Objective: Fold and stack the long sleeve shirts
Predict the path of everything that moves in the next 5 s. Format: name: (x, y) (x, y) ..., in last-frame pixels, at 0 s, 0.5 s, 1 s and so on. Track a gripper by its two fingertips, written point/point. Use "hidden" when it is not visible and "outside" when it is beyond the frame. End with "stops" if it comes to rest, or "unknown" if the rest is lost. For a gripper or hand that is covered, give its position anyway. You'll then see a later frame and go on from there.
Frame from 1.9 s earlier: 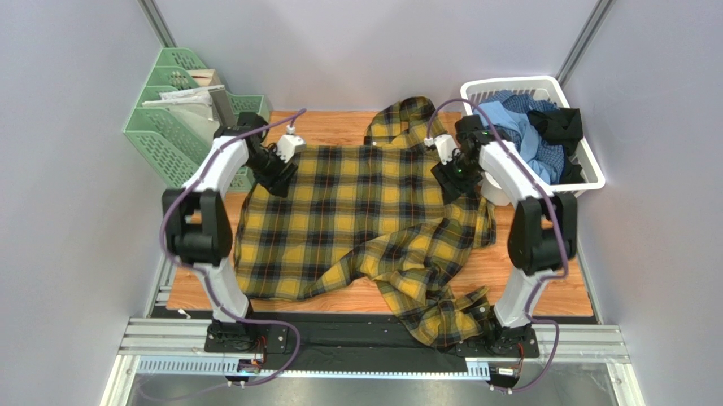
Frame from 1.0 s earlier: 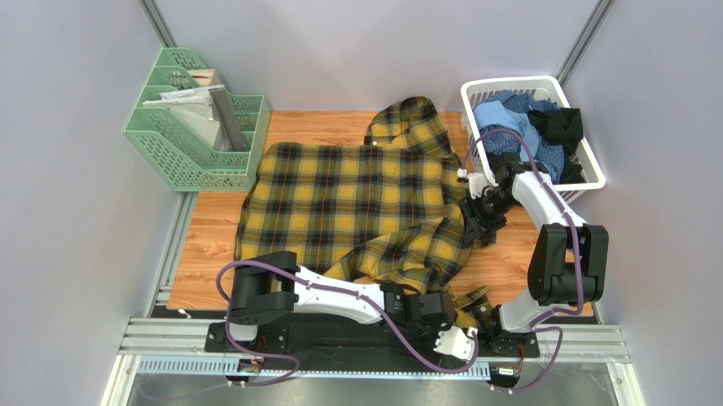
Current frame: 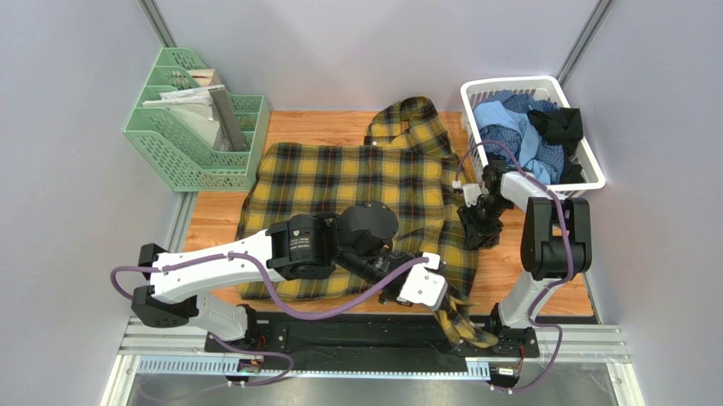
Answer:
left gripper: (435, 300)/(438, 297) (404, 277)/(408, 274) (362, 305)/(373, 305) (295, 238)/(302, 239) (267, 266)/(273, 268) (264, 186)/(278, 181) (261, 160)/(273, 156) (262, 155)/(274, 153) stops
right gripper: (470, 247)/(480, 247) (473, 247)/(483, 246) (469, 227)/(479, 224) (452, 245)/(461, 242) (454, 260)/(463, 257) (433, 167)/(444, 166) (421, 150)/(432, 152) (426, 140)/(435, 143) (427, 143)/(435, 145) (434, 146)/(440, 147) (438, 147)/(443, 148)

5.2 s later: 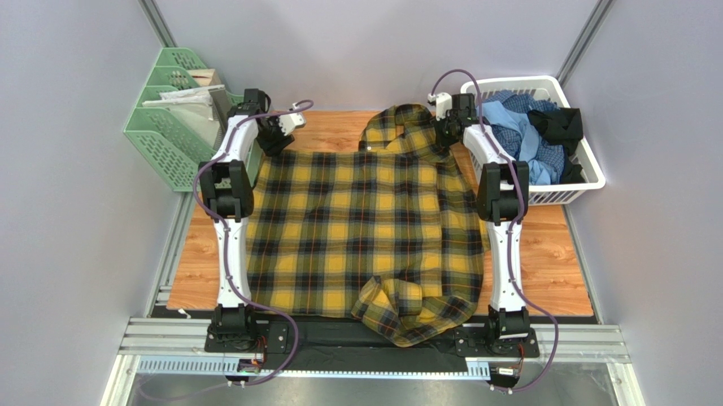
yellow plaid long sleeve shirt: (365, 230) (365, 230) (365, 228) (365, 230) (364, 240) (365, 245) stops
left gripper: (269, 155)/(278, 155) (267, 152)/(271, 152) (262, 146)/(267, 146) (255, 151)/(259, 151) (251, 176)/(256, 176) (248, 197)/(252, 197) (248, 209)/(254, 209) (251, 202)/(264, 198) (257, 189)/(274, 182) (261, 189)/(278, 188) (263, 215)/(277, 214)
right gripper: (438, 147)/(443, 148) (438, 147)/(443, 148) (443, 129)/(447, 131) (453, 141)/(458, 143) (454, 170)/(459, 173) (452, 208)/(457, 209) (454, 220)/(460, 221) (444, 192)/(456, 191) (424, 163)/(438, 161) (410, 179)/(424, 176) (437, 202)/(451, 201)

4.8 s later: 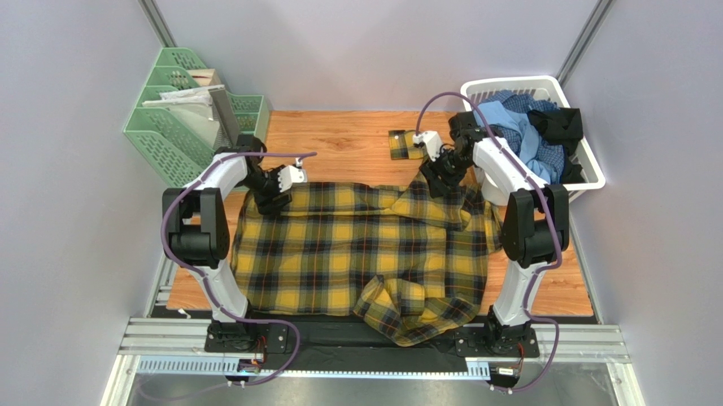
left gripper: (264, 215)/(279, 214) (259, 215)/(273, 214) (259, 214)/(271, 213) (260, 210)/(266, 210) (259, 205)/(263, 205) (255, 206)/(260, 206) (255, 218)/(262, 218) (256, 209)/(275, 206) (268, 178)/(290, 170) (268, 162)/(291, 151) (281, 153)/(294, 171)
right gripper: (432, 196)/(445, 196) (449, 214)/(463, 211) (455, 218)/(465, 214) (458, 216)/(464, 214) (460, 212)/(464, 211) (465, 210)/(470, 210) (465, 211)/(471, 210) (453, 179)/(467, 185) (412, 166)/(425, 168) (401, 158)/(408, 159) (398, 161)/(402, 164)

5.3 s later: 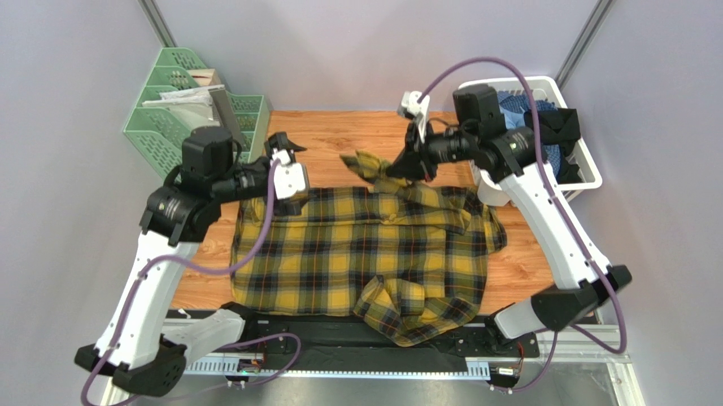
left gripper: (305, 149)/(305, 205) (336, 198)/(325, 234) (352, 194)/(352, 237) (367, 217)/(369, 227) (352, 189)/(352, 196) (342, 170)/(341, 175) (342, 172)/(341, 178) (336, 167)/(328, 178) (327, 157)/(314, 188) (353, 175)/(352, 219) (380, 216)/(376, 238)
right gripper: (390, 170)/(393, 175) (396, 221)/(400, 224) (383, 222)/(387, 226) (376, 213)/(382, 218) (363, 208)/(380, 217) (343, 209)/(369, 222) (345, 199)/(361, 208) (361, 183)/(367, 190) (386, 179)/(389, 184) (389, 203)/(392, 207) (396, 214)/(401, 236)

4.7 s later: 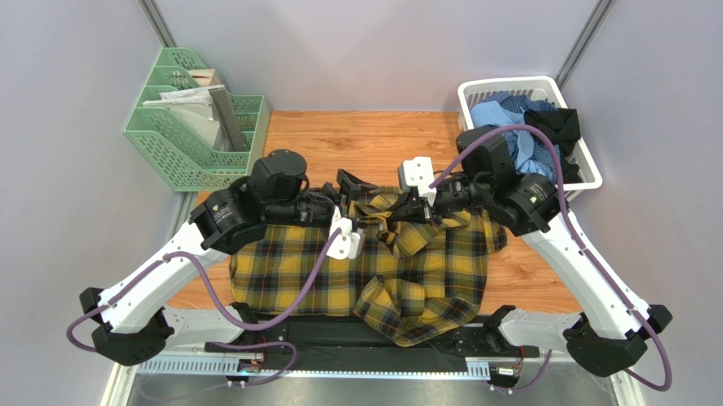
left gripper: (377, 187)/(373, 224) (382, 244)/(378, 250) (400, 233)/(396, 237) (387, 222)/(384, 226) (366, 226)/(361, 230) (334, 203)/(329, 207) (294, 206)/(289, 210) (278, 225)/(272, 228) (274, 226)/(265, 229) (275, 220)/(265, 222) (278, 222)/(268, 223)
right gripper: (387, 214)/(391, 219) (404, 213)/(411, 252) (450, 183)/(469, 202) (429, 189)/(444, 191) (429, 212)/(441, 210) (438, 233)/(450, 227) (443, 232)/(454, 227) (444, 228)/(454, 224) (438, 225)/(450, 221) (433, 214)/(447, 210) (438, 224)/(449, 220)

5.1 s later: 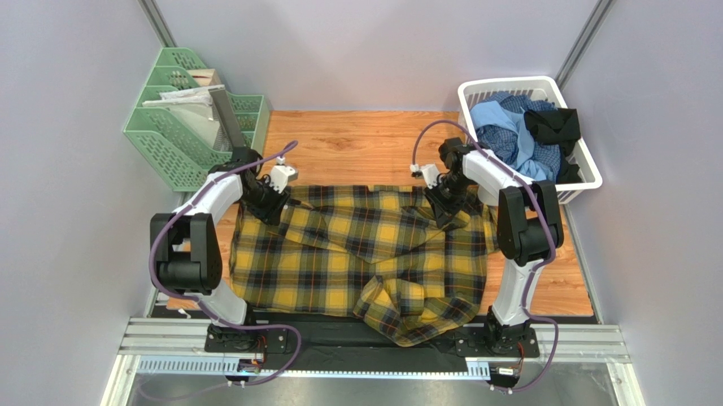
yellow plaid long sleeve shirt: (366, 255) (365, 250) (365, 250) (365, 250) (365, 249) (365, 248) (365, 247) (365, 246) stops
left gripper: (278, 222)/(269, 223) (276, 211)/(269, 213) (335, 262)/(321, 266) (394, 299)/(377, 300) (401, 271)/(391, 274) (378, 215)/(374, 219) (370, 191)/(366, 196) (364, 182)/(358, 191) (328, 194)/(311, 215) (275, 268)/(267, 279) (267, 299)/(258, 303)
right gripper: (439, 227)/(450, 222) (438, 219)/(448, 215) (431, 247)/(450, 243) (441, 242)/(462, 245) (443, 228)/(465, 236) (420, 223)/(448, 230) (393, 210)/(415, 222) (386, 197)/(380, 218) (394, 201)/(395, 205) (407, 196)/(408, 200) (401, 177)/(403, 182)

